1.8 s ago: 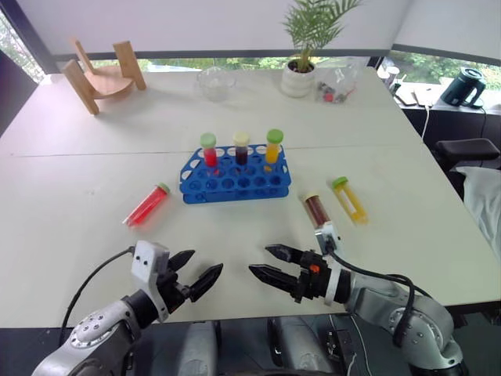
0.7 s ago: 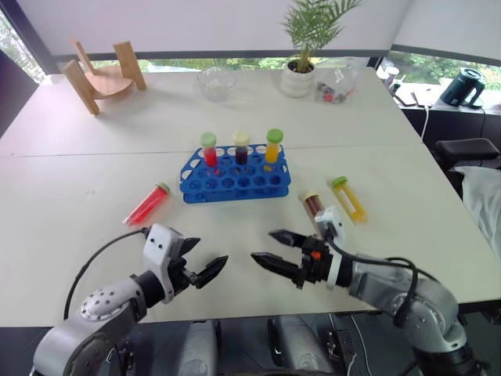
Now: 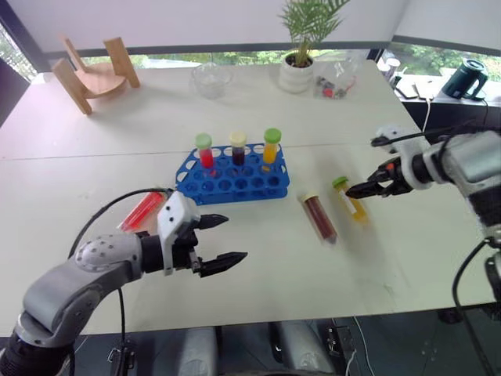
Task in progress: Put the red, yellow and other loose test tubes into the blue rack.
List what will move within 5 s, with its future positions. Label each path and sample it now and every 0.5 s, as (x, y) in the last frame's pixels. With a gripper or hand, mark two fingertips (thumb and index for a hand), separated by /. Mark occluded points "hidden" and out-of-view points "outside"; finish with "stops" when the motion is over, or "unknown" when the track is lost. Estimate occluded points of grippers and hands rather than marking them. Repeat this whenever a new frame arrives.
yellow test tube with green cap: (350, 201) (318, 170) (291, 153) (280, 156) (277, 156) (275, 164) (276, 172) stops
dark brown test tube with cream cap: (319, 216) (316, 216) (316, 216) (319, 216) (319, 216) hidden (319, 216) (319, 216) (321, 216) (317, 217) (288, 198)
left gripper: (229, 219)/(247, 253) (211, 209)/(233, 238) (199, 202)/(222, 228) (196, 201)/(218, 228) (200, 208)/(220, 235) (206, 211)/(226, 239) (211, 214)/(231, 240) (216, 226)/(233, 258) (231, 230)/(251, 264) (235, 230)/(256, 264) (217, 226)/(239, 255)
right gripper: (366, 179)/(345, 193) (322, 150)/(307, 164) (293, 134)/(277, 145) (288, 139)/(268, 144) (286, 140)/(266, 145) (284, 149)/(265, 154) (298, 145)/(271, 162) (325, 171)/(302, 192) (326, 200)/(314, 214) (316, 205)/(308, 220) (288, 187)/(278, 201)

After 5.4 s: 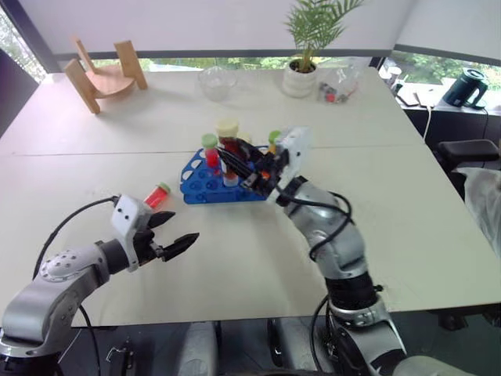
dark brown test tube with cream cap: (229, 153) (237, 151) (241, 155) (242, 161) (242, 161) (241, 162) (241, 164) (242, 170) (244, 175) stops
left gripper: (175, 212)/(199, 233) (177, 204)/(205, 224) (182, 205)/(211, 224) (185, 207)/(213, 226) (185, 209)/(212, 228) (185, 212)/(212, 230) (188, 211)/(215, 229) (189, 212)/(216, 230) (174, 204)/(203, 223) (152, 186)/(175, 202) (151, 181)/(157, 189)
right gripper: (236, 139)/(217, 148) (243, 136)/(225, 144) (248, 144)/(230, 151) (250, 152)/(231, 157) (247, 151)/(229, 156) (245, 152)/(228, 158) (246, 154)/(228, 161) (250, 160)/(228, 166) (260, 151)/(229, 168) (259, 171)/(238, 209) (241, 241)/(242, 290)
human hand: outside (485, 201)/(471, 196) (481, 203)/(459, 197) (481, 202)/(456, 195) (482, 202)/(457, 195) (478, 198)/(457, 195) (472, 191)/(457, 194) stops

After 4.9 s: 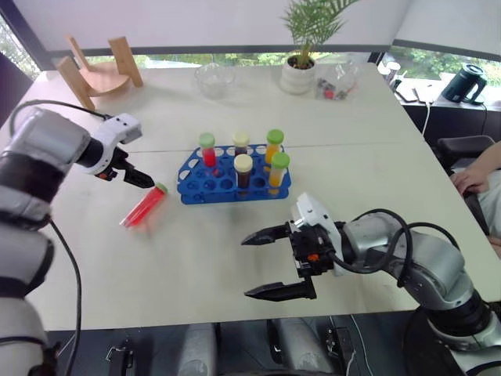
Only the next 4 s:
red test tube with green cap: (146, 206) (145, 206) (143, 204) (147, 179) (167, 128) (205, 157) (214, 158) (215, 158) (217, 166)
left gripper: (149, 179)/(154, 186) (157, 190)/(163, 199) (154, 196)/(160, 205) (151, 175)/(158, 182) (166, 123)/(179, 129) (198, 152)/(214, 158) (209, 152)/(224, 159) (210, 153)/(224, 160) (212, 161)/(226, 169)
right gripper: (241, 244)/(244, 294) (241, 233)/(236, 278) (243, 226)/(235, 268) (252, 219)/(245, 258) (274, 208)/(265, 241) (274, 204)/(264, 235) (273, 203)/(262, 233) (269, 201)/(258, 231) (266, 201)/(254, 230)
human hand: (474, 191)/(458, 193) (477, 192)/(462, 194) (477, 192)/(462, 195) (479, 195)/(464, 197) (479, 198)/(465, 201) stops

